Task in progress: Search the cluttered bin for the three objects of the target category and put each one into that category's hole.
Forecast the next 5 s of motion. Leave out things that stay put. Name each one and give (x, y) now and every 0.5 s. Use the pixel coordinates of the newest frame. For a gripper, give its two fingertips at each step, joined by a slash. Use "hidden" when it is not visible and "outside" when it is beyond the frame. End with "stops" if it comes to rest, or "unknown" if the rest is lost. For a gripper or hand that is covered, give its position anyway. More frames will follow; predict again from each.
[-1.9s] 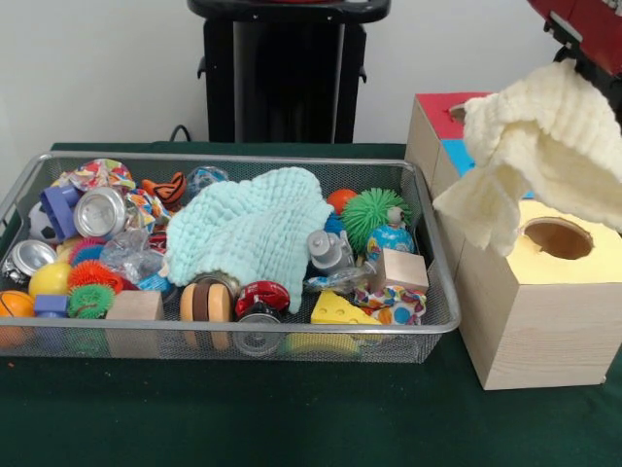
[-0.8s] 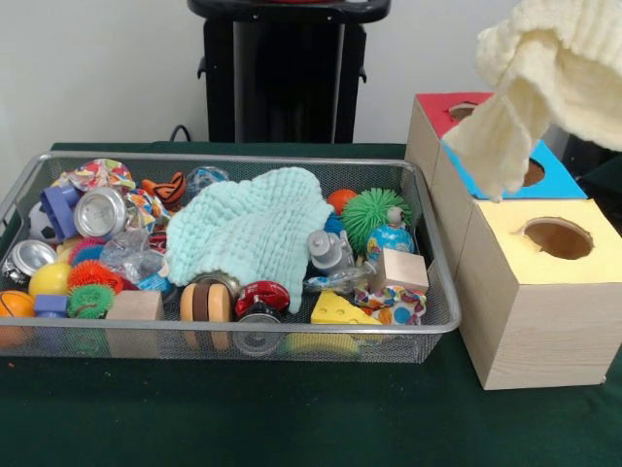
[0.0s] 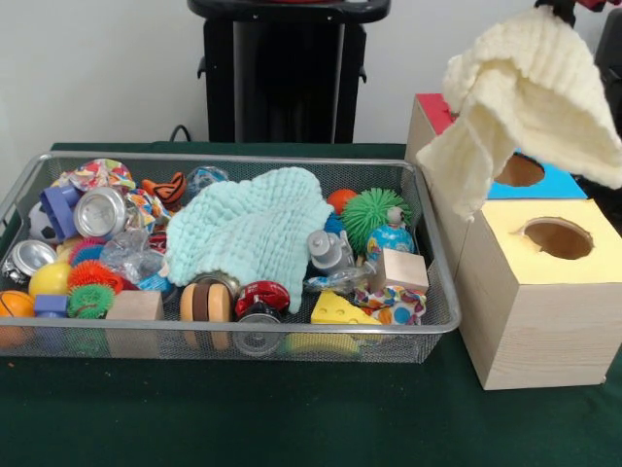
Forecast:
pale yellow cloth: (521, 113) (519, 134) (522, 167) (511, 201) (511, 219) (542, 214) (561, 211) (559, 220) (554, 226) (551, 222) (545, 217)
gripper: (520, 70)/(520, 70) (516, 94)/(516, 94) (526, 125)/(526, 125) (511, 168)/(511, 168) (503, 191)/(503, 191) (565, 195)/(565, 195) (617, 197)/(617, 197) (609, 213)/(609, 213) (595, 232)/(595, 232) (575, 227)/(575, 227) (542, 211)/(542, 211)

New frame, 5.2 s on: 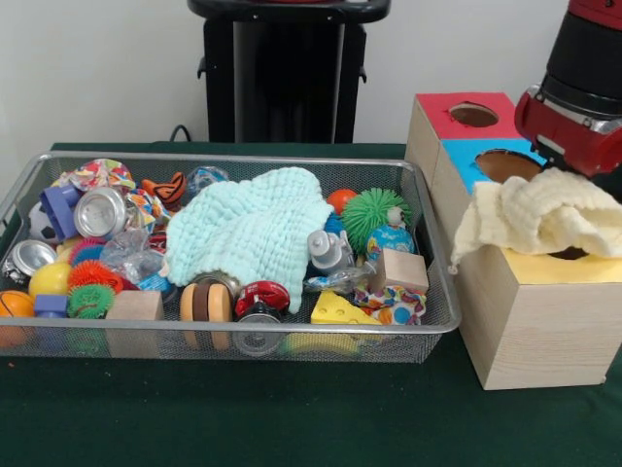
pale yellow cloth: (541, 215) (543, 222) (542, 229) (540, 237) (540, 237) (541, 238) (541, 238) (541, 238) (540, 235) (540, 230) (541, 225)
gripper: (533, 213)/(533, 213) (529, 229)/(529, 229) (533, 249)/(533, 249) (525, 287)/(525, 287) (525, 287)/(525, 287) (532, 292)/(517, 282) (535, 293)/(515, 281) (535, 293)/(515, 281) (535, 290)/(516, 277) (546, 267)/(526, 255) (569, 221)/(543, 208)

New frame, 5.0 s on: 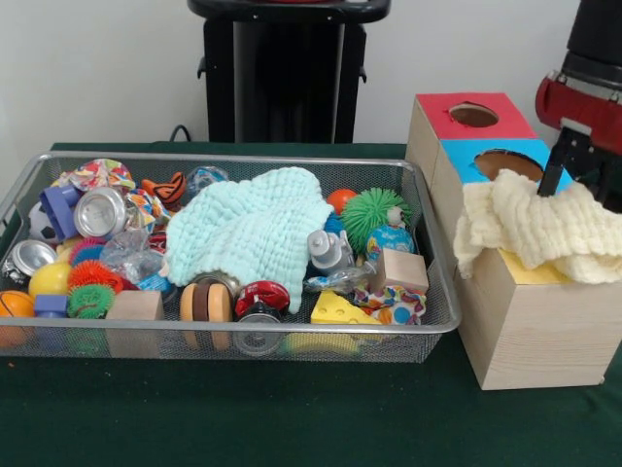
gripper: (570, 218)/(543, 205) (579, 181)/(544, 165) (579, 147)/(546, 130) (582, 125)/(549, 106) (572, 129)/(536, 109) (538, 147)/(503, 127) (501, 146)/(501, 146) (538, 142)/(538, 142) (578, 164)/(578, 164) (538, 179)/(538, 179) (539, 194)/(539, 194)

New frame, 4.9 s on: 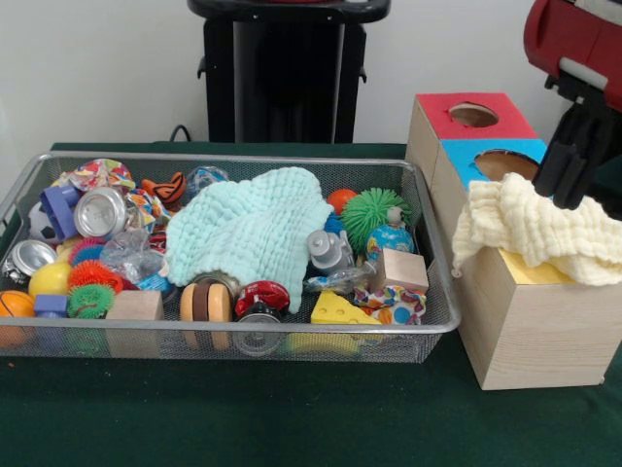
gripper: (539, 193)/(539, 193) (532, 207)/(532, 207) (532, 234)/(532, 234) (540, 248)/(540, 248) (537, 257)/(537, 257) (511, 266)/(511, 266) (536, 240)/(536, 240) (574, 188)/(574, 188) (602, 167)/(602, 167) (611, 194)/(611, 194) (601, 200)/(601, 200)

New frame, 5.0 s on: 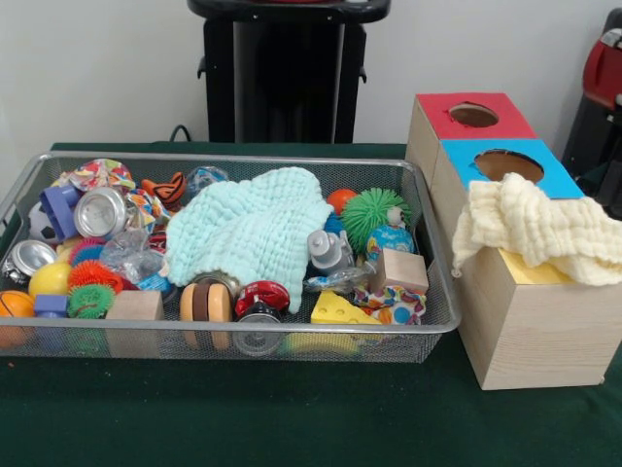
pale yellow cloth: (541, 229) (541, 229) (541, 229) (541, 229) (541, 229) (542, 228) (543, 224) (544, 220) (539, 236) (539, 258) (545, 270)
gripper: (601, 200)/(601, 200) (597, 193)/(597, 193) (548, 198)/(548, 198) (524, 207)/(524, 207) (515, 215)/(515, 215) (517, 220)/(517, 220) (552, 212)/(552, 212) (569, 219)/(569, 219) (529, 252)/(529, 252) (476, 267)/(476, 267) (458, 274)/(458, 274)

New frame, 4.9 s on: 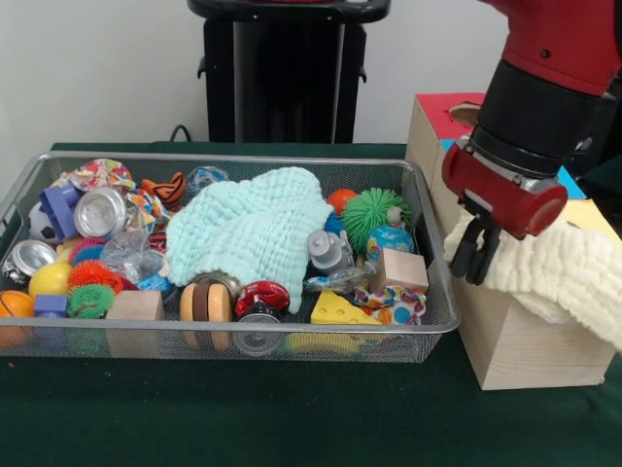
pale yellow cloth: (544, 272) (547, 262) (550, 257) (551, 255) (548, 258) stops
gripper: (454, 273)/(454, 273) (484, 261)/(484, 261) (523, 218)/(523, 218) (579, 188)/(579, 188) (582, 185)/(582, 185) (567, 200)/(567, 200) (543, 223)/(543, 223) (546, 230)/(546, 230) (564, 243)/(564, 243) (571, 248)/(571, 248) (568, 251)/(568, 251)

